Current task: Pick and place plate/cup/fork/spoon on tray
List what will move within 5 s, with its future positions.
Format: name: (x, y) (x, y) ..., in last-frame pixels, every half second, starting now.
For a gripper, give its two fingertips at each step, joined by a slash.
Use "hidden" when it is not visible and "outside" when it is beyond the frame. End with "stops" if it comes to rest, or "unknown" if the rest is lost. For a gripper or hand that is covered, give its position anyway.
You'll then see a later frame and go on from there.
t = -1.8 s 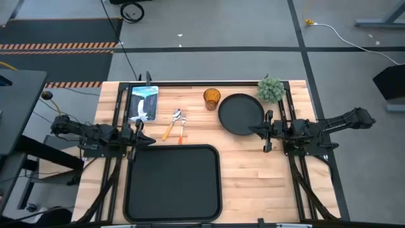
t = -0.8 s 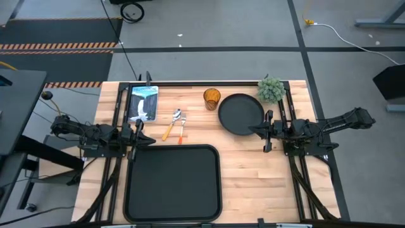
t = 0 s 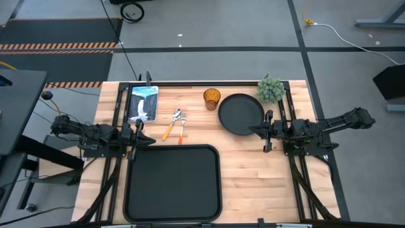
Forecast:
robot's right gripper: (248, 128)/(248, 128) (252, 120)/(252, 120) (259, 105)/(259, 105) (256, 97)/(256, 97) (238, 107)/(239, 107) (232, 107)/(232, 107) (224, 101)/(225, 100) (219, 103)/(221, 98) (217, 99)/(219, 93) (214, 86)/(217, 80) (215, 90)/(217, 85)

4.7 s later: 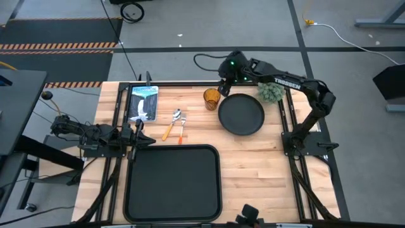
amber plastic cup: (212, 99) (212, 99) (212, 99) (212, 99) (212, 101) (212, 102) (211, 104) (211, 101) (210, 99) (208, 110) (204, 132)
robot's right gripper: (216, 84)/(219, 78) (215, 92)/(217, 87) (214, 95)/(216, 90) (213, 96)/(215, 92) (213, 95)/(214, 92) (213, 94)/(214, 93) (212, 96)/(212, 96) (211, 95)/(211, 95) (211, 90)/(211, 90) (208, 101)/(208, 101) (204, 124)/(204, 124)

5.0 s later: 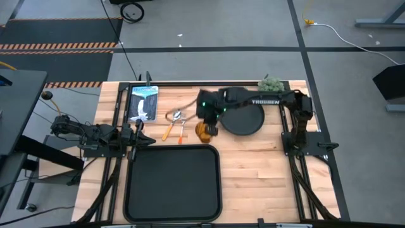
amber plastic cup: (204, 132) (204, 153) (206, 156) stops
round black plate: (241, 114) (241, 114) (241, 114) (241, 114) (241, 114) (241, 114) (241, 114) (241, 114) (241, 114) (241, 114) (233, 115)
robot's right gripper: (204, 124)/(204, 124) (203, 146)/(203, 145) (205, 149)/(205, 149) (206, 148)/(206, 146) (205, 148)/(205, 143) (212, 137)/(213, 132) (227, 137)/(228, 132) (233, 135)/(234, 128) (233, 135)/(234, 129) (234, 135)/(234, 133) (230, 134)/(230, 134)

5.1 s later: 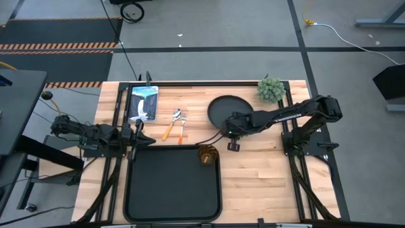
round black plate: (231, 115) (213, 109) (199, 124) (192, 150) (184, 175) (179, 196) (175, 199) (178, 192) (187, 187) (192, 186) (194, 186)
robot's right gripper: (227, 134)/(227, 134) (214, 132)/(214, 132) (209, 149)/(209, 149) (210, 177)/(210, 177) (214, 196)/(214, 196) (208, 211)/(208, 211) (203, 210)/(203, 210) (202, 202)/(202, 202) (211, 196)/(211, 196) (218, 196)/(216, 195) (218, 199)/(213, 197)

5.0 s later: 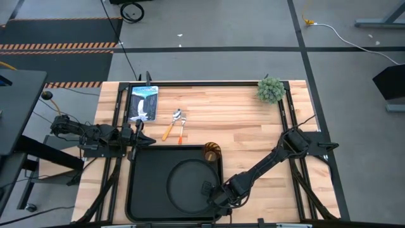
robot's left gripper: (155, 141)/(155, 141) (155, 141)/(155, 141) (155, 141)/(155, 141) (155, 141)/(155, 141) (155, 141)/(155, 141) (155, 141)/(155, 141) (155, 141)/(155, 141) (155, 141)/(155, 141) (155, 140)/(155, 141) (154, 139)/(154, 139) (154, 127)/(154, 128)
robot's right gripper: (218, 199)/(213, 197) (217, 204)/(212, 202) (215, 200)/(210, 198) (214, 201)/(209, 198) (183, 167)/(180, 162) (188, 141)/(187, 135) (211, 137)/(211, 131) (236, 138)/(235, 132) (248, 136)/(247, 129) (255, 134)/(254, 129) (258, 135)/(257, 129)

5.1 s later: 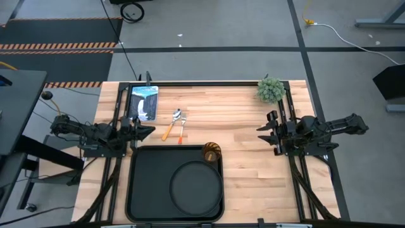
fork with orange handle: (182, 130) (182, 130) (182, 130) (182, 130) (182, 130) (182, 130) (182, 130) (182, 130) (181, 130) (180, 128) (184, 122)
robot's left gripper: (154, 128)/(154, 128) (157, 131)/(157, 131) (162, 129)/(163, 130) (169, 129)/(170, 131) (182, 135)/(184, 136) (188, 136)/(190, 137) (184, 127)/(186, 128) (182, 127)/(184, 127) (182, 127)/(185, 128) (183, 127)/(183, 127) (189, 118)/(189, 118)
robot's right gripper: (258, 136)/(257, 130) (254, 133)/(254, 127) (251, 128)/(252, 124) stops

